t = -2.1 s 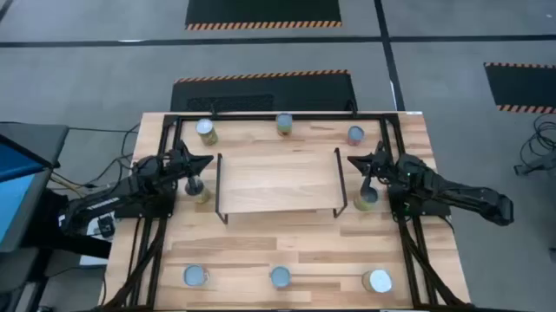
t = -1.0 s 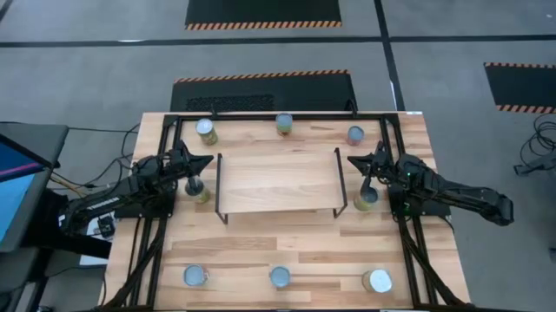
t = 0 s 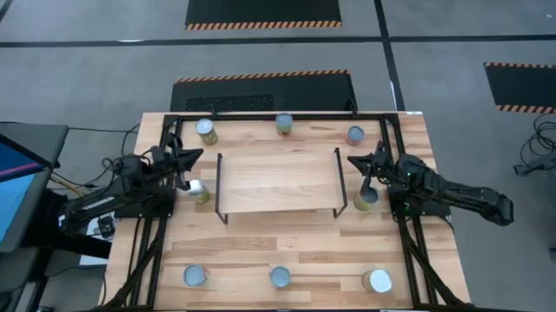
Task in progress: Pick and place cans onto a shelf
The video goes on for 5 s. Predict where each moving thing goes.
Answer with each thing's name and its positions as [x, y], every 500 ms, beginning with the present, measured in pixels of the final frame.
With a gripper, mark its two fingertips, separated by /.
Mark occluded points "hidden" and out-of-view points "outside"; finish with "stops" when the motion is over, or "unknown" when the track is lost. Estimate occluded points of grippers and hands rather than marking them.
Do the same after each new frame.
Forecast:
robot's left gripper: [203, 151]/[203, 151] [206, 148]/[206, 148] [205, 147]/[205, 147] [196, 147]/[196, 147] [181, 161]/[181, 161] [189, 173]/[189, 173] [191, 176]/[191, 177] [190, 181]/[192, 187] [191, 191]/[191, 198] stops

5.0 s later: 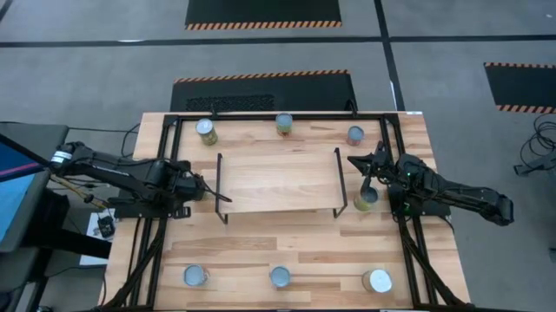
green can with silver lid: [196, 188] [192, 161] [219, 133] [228, 144] [238, 156] [241, 160] stops
robot's left gripper: [191, 194]/[191, 194] [185, 163]/[185, 163] [211, 137]/[211, 137] [243, 151]/[243, 151] [237, 157]/[237, 157] [235, 159]/[235, 159] [236, 162]/[236, 162] [238, 162]/[238, 162] stops

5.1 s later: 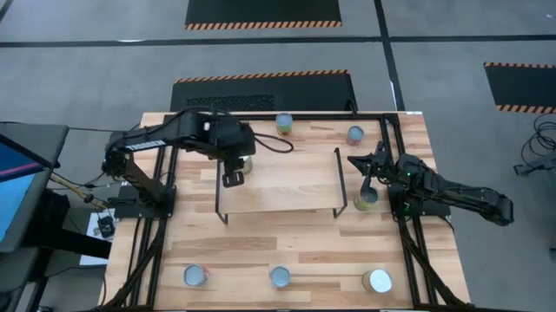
robot's left gripper: [242, 156]/[243, 163] [234, 157]/[234, 158] [219, 166]/[219, 166] [208, 166]/[208, 166] stops
robot's right gripper: [347, 158]/[348, 157] [347, 158]/[348, 157] [347, 158]/[348, 157] [348, 155]/[349, 153] [354, 156]/[354, 156] [356, 180]/[356, 180] [372, 198]/[372, 196] [368, 208]/[372, 200] [367, 202]/[369, 197] [365, 202]/[366, 202] [376, 201]/[376, 200]

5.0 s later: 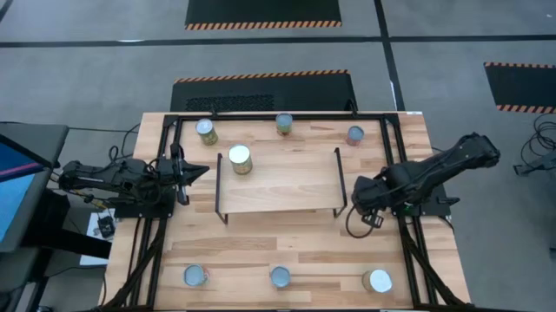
green can with silver lid: hidden [363, 205] [336, 186] [297, 169] [277, 162] stops
robot's right gripper: [376, 201]/[376, 200] [372, 202]/[372, 202] [358, 192]/[358, 191] [299, 163]/[299, 163] [280, 162]/[280, 162] [279, 162]/[280, 162] [276, 163]/[277, 160] [283, 182]/[283, 182] [285, 182]/[285, 182] [284, 173]/[284, 173] [284, 172]/[285, 172]

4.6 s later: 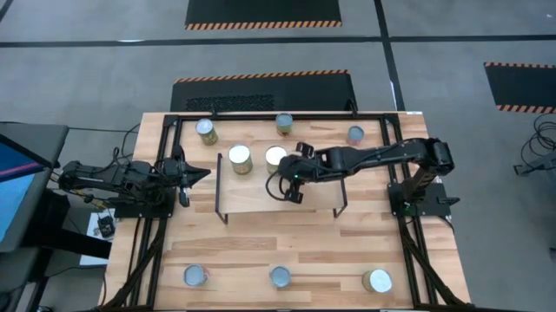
robot's left gripper: [211, 172]/[211, 172] [211, 178]/[211, 178] [214, 193]/[214, 193] [215, 212]/[215, 212] [216, 216]/[216, 216] [216, 211]/[216, 211] [215, 208]/[215, 208] [212, 208]/[212, 208] [203, 187]/[203, 187] [205, 178]/[205, 178] [206, 174]/[206, 174]
robot's right gripper: [284, 173]/[284, 173] [283, 172]/[283, 171] [283, 170]/[283, 170] [281, 173]/[281, 173] [280, 173]/[281, 173] [280, 174]/[281, 173] [281, 174]/[281, 174] [281, 178]/[281, 177] [286, 167]/[286, 166] [298, 154]/[298, 154] [297, 153]/[297, 152]

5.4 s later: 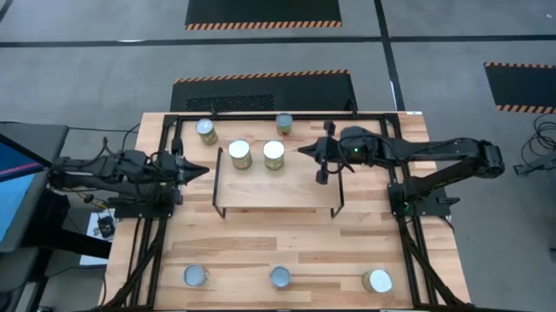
robot's right gripper: [298, 149]/[298, 149] [307, 140]/[307, 140] [307, 141]/[307, 141] [307, 142]/[307, 141] [309, 140]/[310, 140] [319, 122]/[319, 122] [346, 132]/[347, 130] [349, 144]/[354, 138] [353, 144]/[355, 141] [351, 138]/[351, 137] [351, 124]/[351, 124]

